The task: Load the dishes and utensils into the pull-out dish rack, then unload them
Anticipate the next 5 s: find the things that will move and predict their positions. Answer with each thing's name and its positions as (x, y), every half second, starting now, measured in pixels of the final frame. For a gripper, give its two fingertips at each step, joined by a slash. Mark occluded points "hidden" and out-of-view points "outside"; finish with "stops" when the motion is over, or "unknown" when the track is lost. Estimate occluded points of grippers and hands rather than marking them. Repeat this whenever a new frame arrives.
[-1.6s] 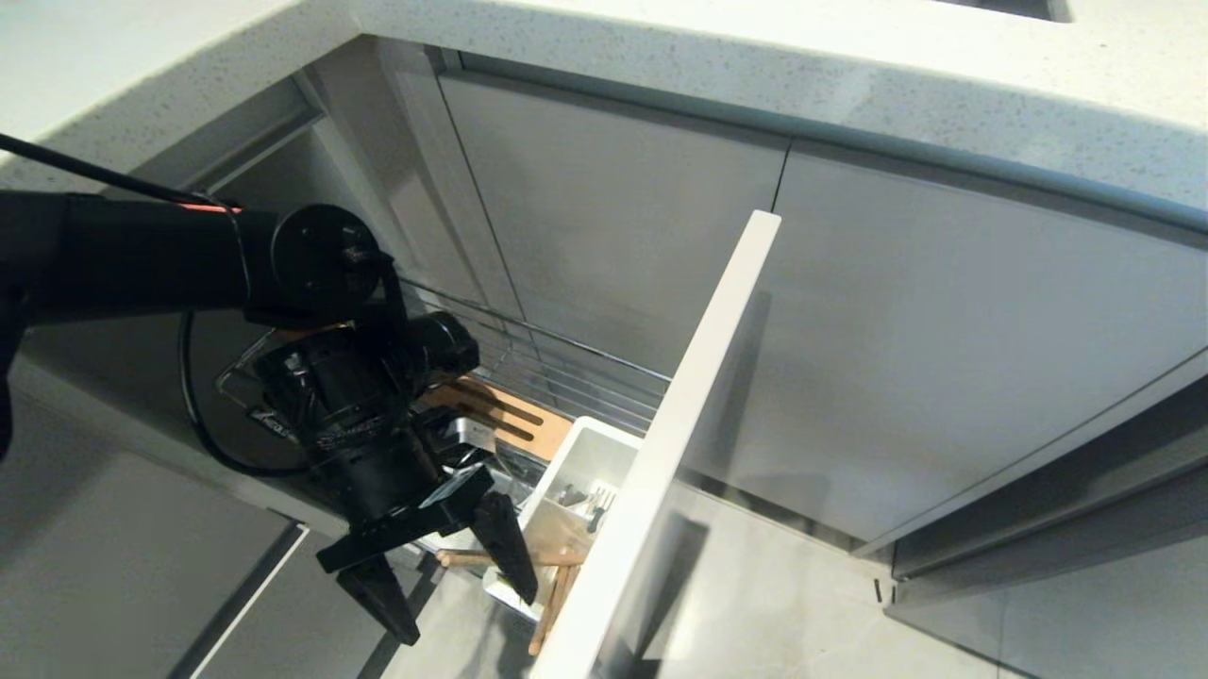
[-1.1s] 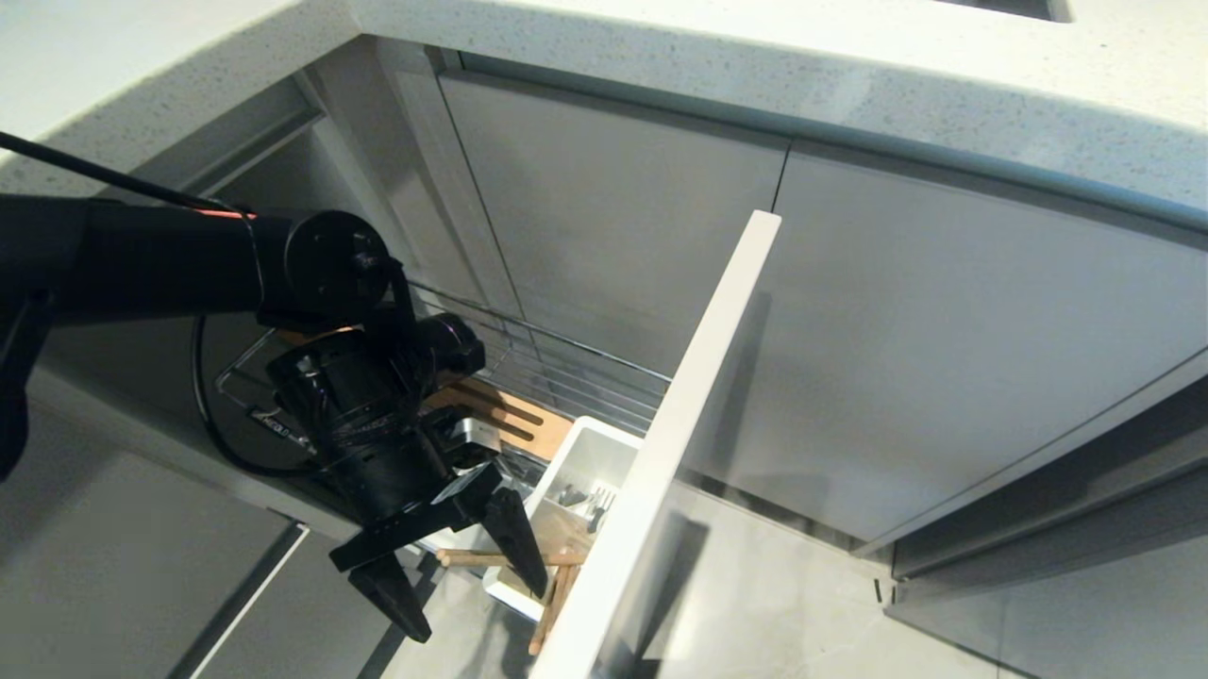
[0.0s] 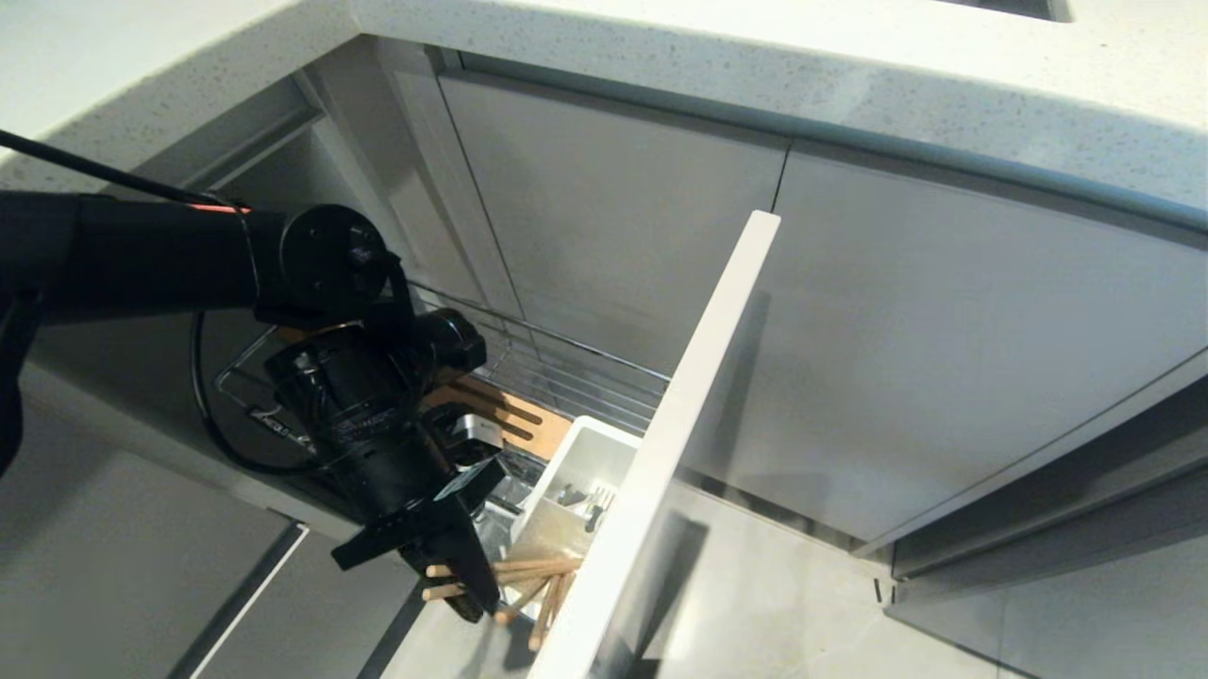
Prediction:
wooden chopstick: (506, 566) (503, 569) (495, 573) (464, 570) (424, 558) (354, 505) (249, 428) hidden hidden hidden hidden
robot's left gripper: (480, 612)/(489, 608) (488, 622)/(495, 619) (463, 632)/(471, 629) (439, 631)/(448, 629) (370, 631)/(379, 629) (290, 589)/(297, 588) outside outside outside outside outside

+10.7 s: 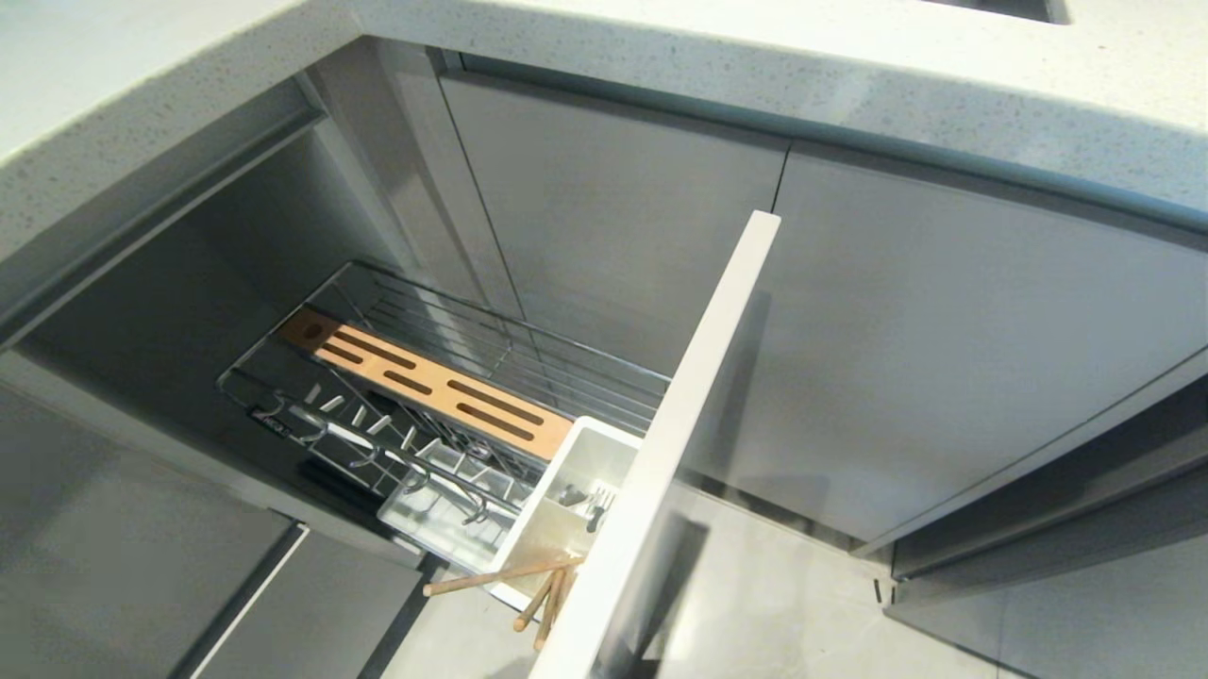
robot's left gripper: outside outside outside (167, 179)/(168, 177) (260, 468)/(305, 462) (296, 556)/(392, 572) (343, 589)/(452, 616) (376, 599)/(490, 623) (389, 601)/(489, 622) (469, 616)/(474, 616) (477, 626)/(483, 627)

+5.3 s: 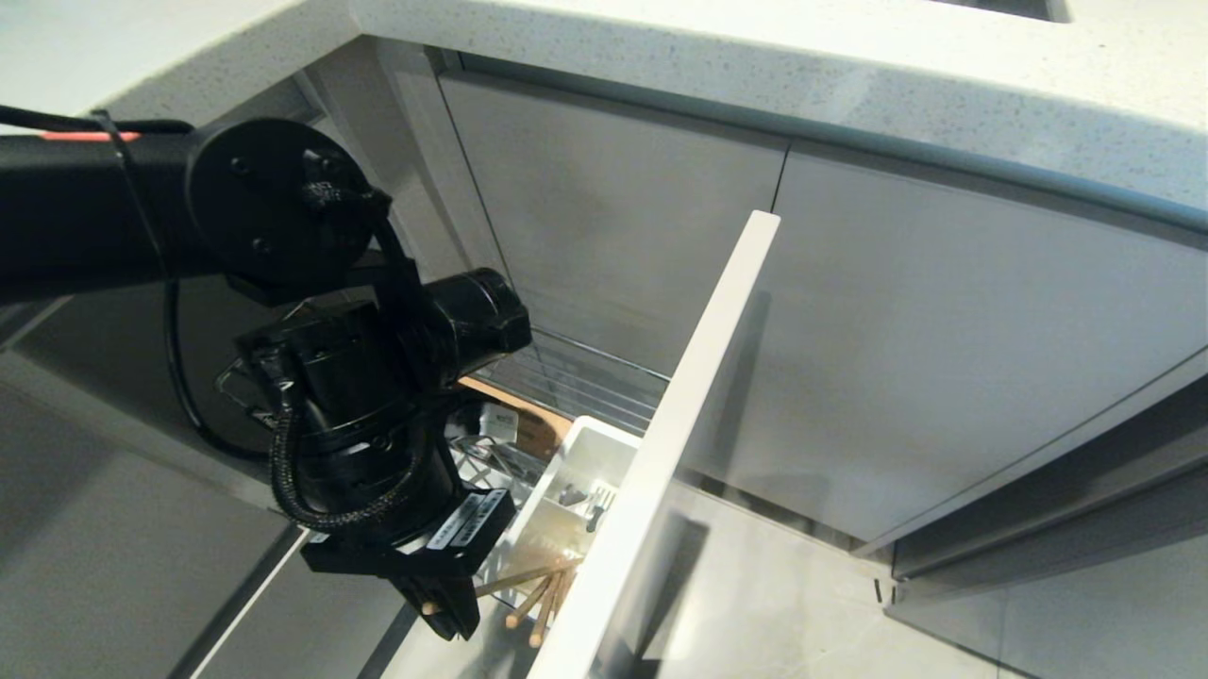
wooden chopstick: (504, 585) (478, 571) (437, 563) (417, 556) (389, 542) (335, 499) (224, 412) (113, 283) hidden hidden hidden
robot's left gripper: (457, 635)/(463, 635) (414, 628)/(421, 629) (364, 620)/(371, 621) (336, 605)/(342, 607) (293, 587)/(298, 590) (229, 559)/(233, 563) outside outside outside stops

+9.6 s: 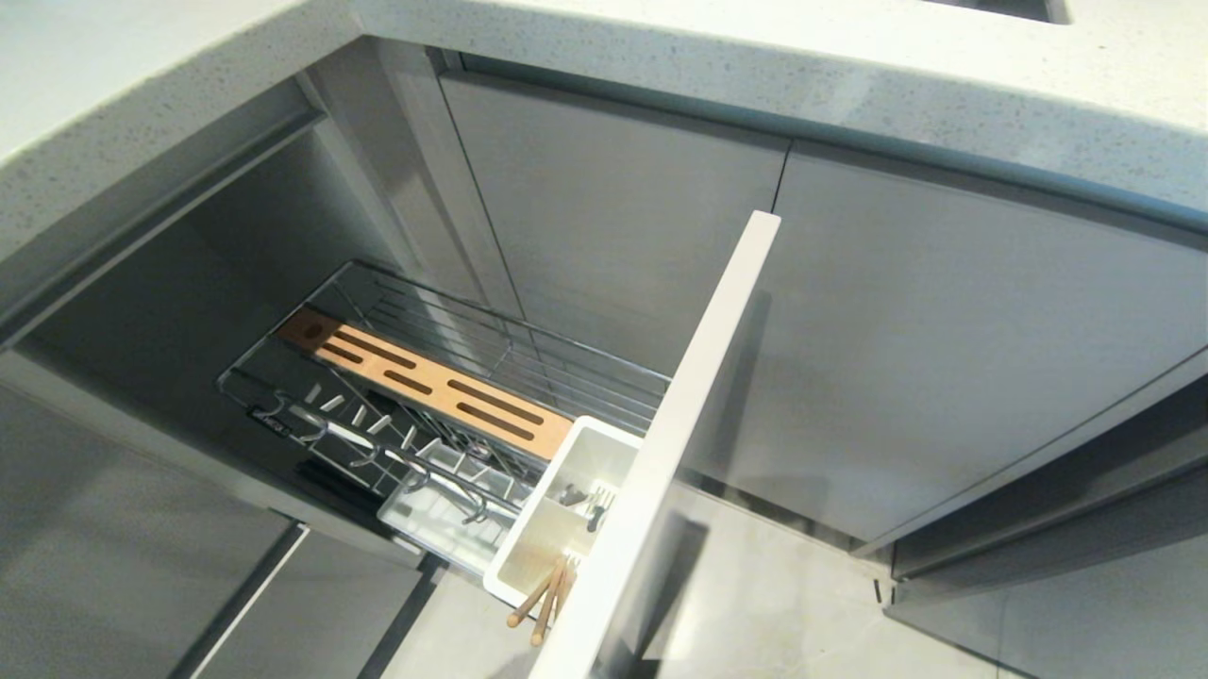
pull-out dish rack drawer: (517, 453) (517, 453) (517, 453) (517, 453) (517, 453) (517, 453) (517, 453) (517, 453) (511, 450) (461, 431) (417, 409)
robot's left gripper: outside outside outside outside (437, 215)/(438, 213) (544, 323)/(546, 321) (662, 485)/(665, 485) (690, 566)/(694, 567) (666, 559)/(669, 560) (610, 493)/(613, 493) (522, 416)/(525, 417)

